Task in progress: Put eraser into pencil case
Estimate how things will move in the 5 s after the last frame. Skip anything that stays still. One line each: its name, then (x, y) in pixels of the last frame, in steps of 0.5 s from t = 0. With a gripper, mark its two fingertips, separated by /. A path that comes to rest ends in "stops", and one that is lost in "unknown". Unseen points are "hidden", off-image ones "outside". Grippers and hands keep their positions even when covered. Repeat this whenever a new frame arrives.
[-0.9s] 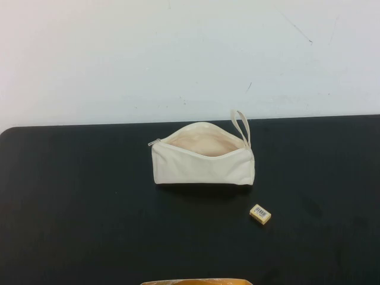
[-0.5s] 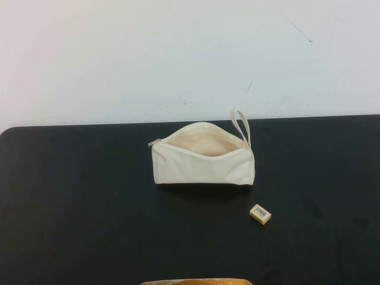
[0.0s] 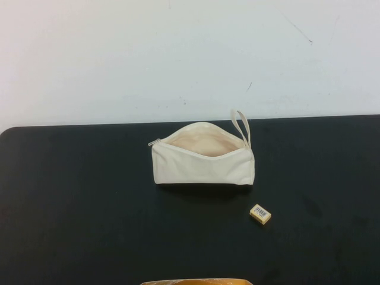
small yellow eraser: (260, 214) (260, 214) (260, 214) (260, 214) (260, 214) (260, 214) (260, 214) (262, 212) (266, 195) (213, 107) hidden
robot's right gripper: outside outside outside outside (365, 176)/(365, 176) (298, 210)/(298, 210) (256, 211)/(270, 194) (250, 218)/(264, 202) (259, 200)/(265, 193) (212, 112)/(218, 106) (198, 121)/(212, 108)

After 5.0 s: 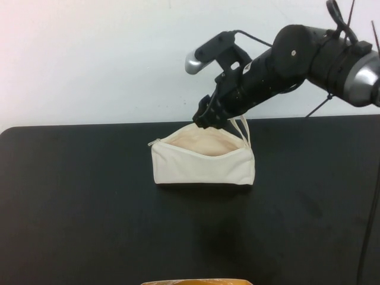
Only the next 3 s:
robot's right gripper: (198, 121)/(212, 108) (256, 82)/(257, 82) outside outside outside outside outside

